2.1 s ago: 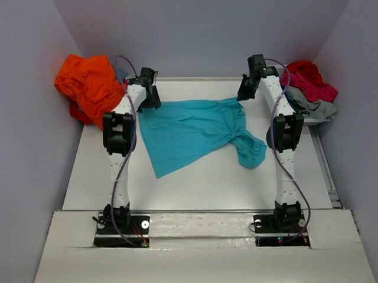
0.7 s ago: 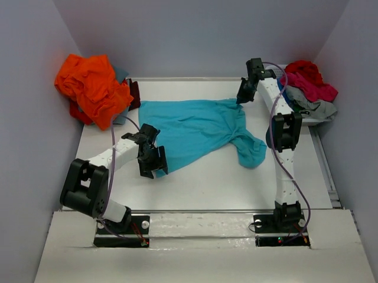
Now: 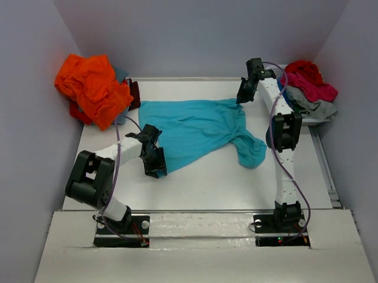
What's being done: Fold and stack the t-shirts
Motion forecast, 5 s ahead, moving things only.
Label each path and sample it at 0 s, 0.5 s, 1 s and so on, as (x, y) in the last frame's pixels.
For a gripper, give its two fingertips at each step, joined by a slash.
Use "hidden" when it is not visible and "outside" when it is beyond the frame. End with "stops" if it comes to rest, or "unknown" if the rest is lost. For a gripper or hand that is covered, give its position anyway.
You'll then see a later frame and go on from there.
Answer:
turquoise t-shirt: (198, 131) (198, 131) (198, 135) (198, 136) (199, 136) (198, 137) stops
robot's left gripper: (158, 176)/(166, 174) (158, 178)/(158, 178) (151, 185)/(151, 185) (144, 176)/(144, 176) (137, 176)/(137, 176) (138, 174)/(138, 174) (135, 158)/(147, 153) (150, 122)/(160, 119) (149, 118)/(159, 115) (148, 121)/(158, 119) (148, 121)/(158, 119)
robot's right gripper: (238, 103)/(238, 103) (238, 102)/(238, 102) (238, 102)/(238, 102) (243, 100)/(243, 100) (243, 99)/(247, 101) (242, 106)/(255, 112) (246, 119)/(259, 125) (245, 140)/(258, 144) (248, 154)/(259, 158) (245, 145)/(256, 149) (247, 147)/(248, 147)

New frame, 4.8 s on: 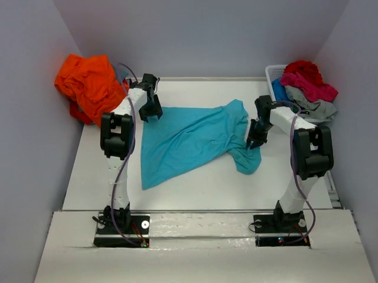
robot's right gripper: (247, 147)/(250, 148) (245, 148)/(245, 148) (248, 149)/(248, 149) (235, 179)/(235, 179) (216, 173)/(221, 174) (211, 144)/(220, 146) (232, 103)/(239, 107) (238, 113)/(243, 117) (250, 109)/(254, 113) (246, 110)/(250, 114) (246, 111)/(251, 115)

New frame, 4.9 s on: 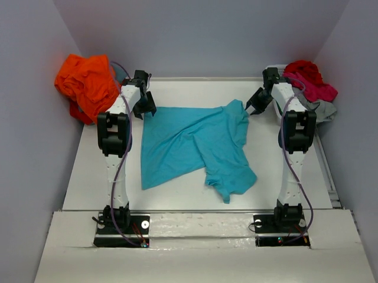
robot's left gripper: (143, 119)/(152, 116) (142, 119)/(152, 115) (142, 119)/(152, 115) (141, 119)/(151, 115) (141, 119)/(151, 115) (140, 119)/(149, 115) (139, 119)/(147, 116) (140, 119)/(147, 116) (144, 111)/(154, 108) (143, 111)/(153, 107) (148, 109)/(157, 105)
robot's right gripper: (246, 110)/(251, 114) (246, 112)/(251, 116) (246, 113)/(250, 116) (245, 114)/(247, 115) (239, 121)/(240, 122) (243, 115)/(243, 115) (254, 111)/(254, 111) (256, 111)/(256, 111) (255, 114)/(255, 114) stops

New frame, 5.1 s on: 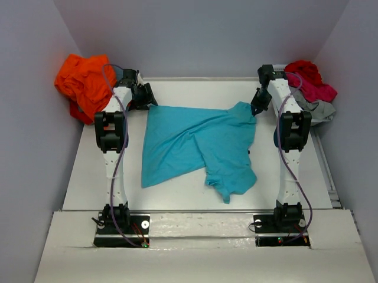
robot's left gripper: (149, 110)/(158, 106) (154, 112)/(157, 111) (153, 113)/(153, 113) (142, 114)/(142, 114) (142, 114)/(142, 114) (142, 114)/(142, 114) (149, 114)/(149, 114) (154, 114)/(154, 114) (150, 112)/(151, 111) (146, 112)/(147, 111) (144, 112)/(145, 112)
robot's right gripper: (255, 115)/(255, 115) (254, 115)/(254, 115) (254, 113)/(254, 113) (252, 112)/(253, 112) (247, 111)/(253, 113) (245, 111)/(249, 113) (246, 111)/(246, 111) (247, 100)/(247, 100) (248, 90)/(251, 92) (250, 99)/(255, 102) (248, 128)/(253, 131)

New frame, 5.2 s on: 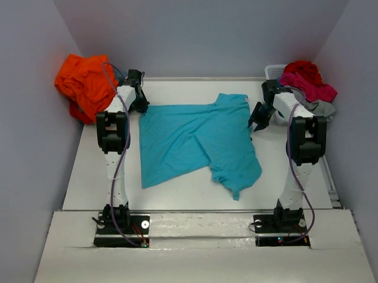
robot's right gripper: (249, 128)/(254, 131) (247, 121)/(252, 124) (250, 123)/(255, 125) (249, 123)/(254, 126) (247, 121)/(251, 123) (249, 121)/(253, 124) (251, 122)/(255, 124) (247, 124)/(252, 126) (238, 137)/(243, 139) (244, 135)/(244, 135) (253, 130)/(254, 130)

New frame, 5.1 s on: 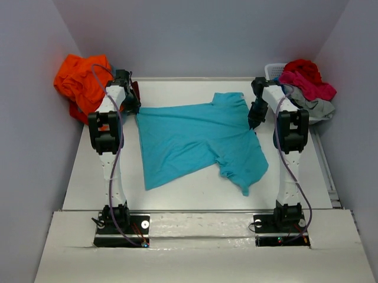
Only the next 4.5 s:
orange t-shirt: (86, 87) (88, 88) (90, 89) (92, 90) (94, 92) stops
robot's left gripper: (137, 113)/(137, 113) (132, 112)/(141, 108) (147, 117)/(158, 114) (152, 148)/(164, 145) (156, 159)/(167, 156) (157, 166)/(168, 163) (155, 173)/(166, 170) (150, 176)/(161, 172) (152, 174)/(163, 171) (156, 174)/(166, 170)
robot's right gripper: (253, 129)/(254, 130) (249, 130)/(262, 134) (247, 122)/(261, 127) (228, 153)/(242, 156) (229, 158)/(242, 161) (229, 162)/(242, 166) (232, 168)/(245, 172) (236, 176)/(250, 180) (233, 175)/(247, 179) (231, 171)/(244, 176)

